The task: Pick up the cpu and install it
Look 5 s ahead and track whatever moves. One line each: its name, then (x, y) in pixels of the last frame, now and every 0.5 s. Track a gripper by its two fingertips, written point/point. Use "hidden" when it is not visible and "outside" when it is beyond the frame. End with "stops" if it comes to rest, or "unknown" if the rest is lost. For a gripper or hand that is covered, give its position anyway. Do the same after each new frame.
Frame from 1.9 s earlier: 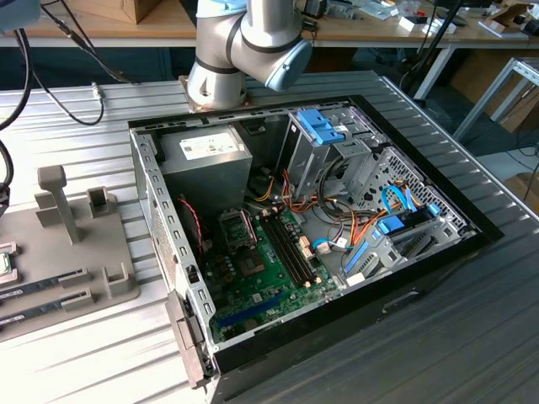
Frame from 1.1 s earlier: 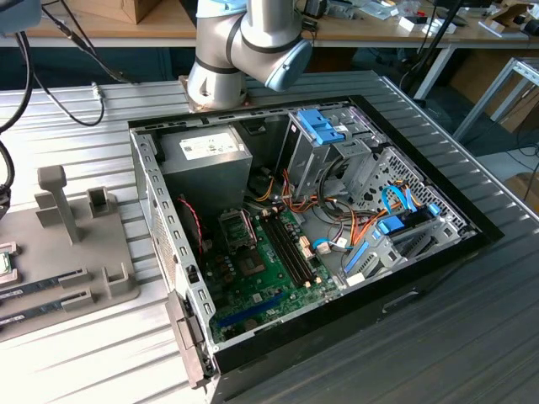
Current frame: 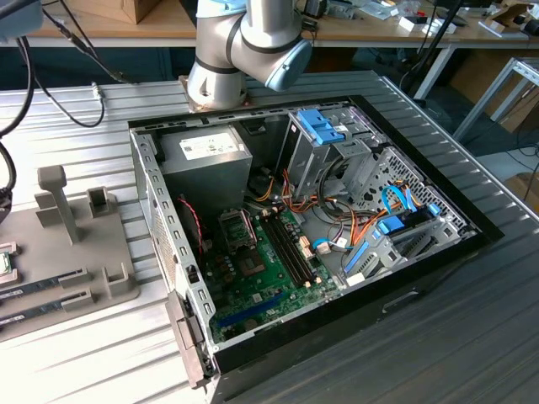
gripper: outside outside outside outside outside outside outside outside outside outside (3, 253)/outside

